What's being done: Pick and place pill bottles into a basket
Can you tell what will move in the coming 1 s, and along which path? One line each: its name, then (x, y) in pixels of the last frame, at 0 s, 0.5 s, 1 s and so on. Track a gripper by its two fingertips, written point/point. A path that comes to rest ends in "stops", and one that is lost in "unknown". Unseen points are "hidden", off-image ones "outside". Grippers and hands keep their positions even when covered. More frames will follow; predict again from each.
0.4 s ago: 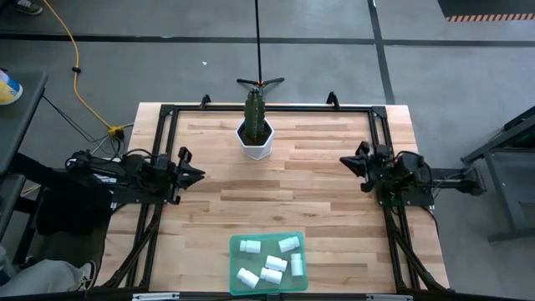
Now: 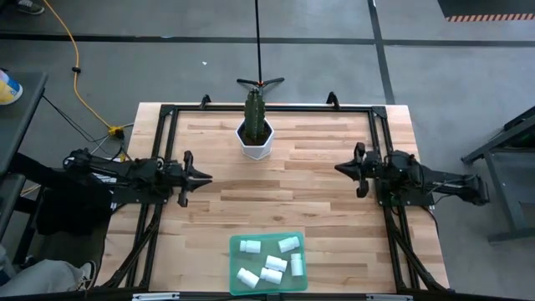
robot's left gripper: (211, 177)/(210, 182) (210, 174)/(210, 179) (209, 166)/(209, 171)
robot's right gripper: (334, 167)/(334, 167) (332, 177)/(332, 177) (334, 182)/(334, 182)

